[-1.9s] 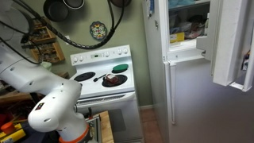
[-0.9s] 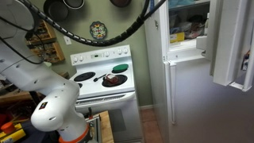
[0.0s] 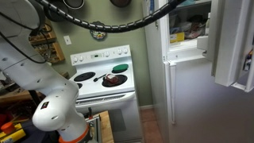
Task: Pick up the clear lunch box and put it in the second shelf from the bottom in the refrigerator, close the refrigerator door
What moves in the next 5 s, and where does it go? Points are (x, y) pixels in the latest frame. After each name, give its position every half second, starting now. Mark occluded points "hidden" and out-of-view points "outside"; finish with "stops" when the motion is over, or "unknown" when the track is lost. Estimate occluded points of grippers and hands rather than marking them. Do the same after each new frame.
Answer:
white upper refrigerator door: (231, 42) (232, 42) (232, 42) (226, 39) (219, 35) (216, 33) (213, 31) (211, 29) (210, 29) (209, 28) (207, 27)

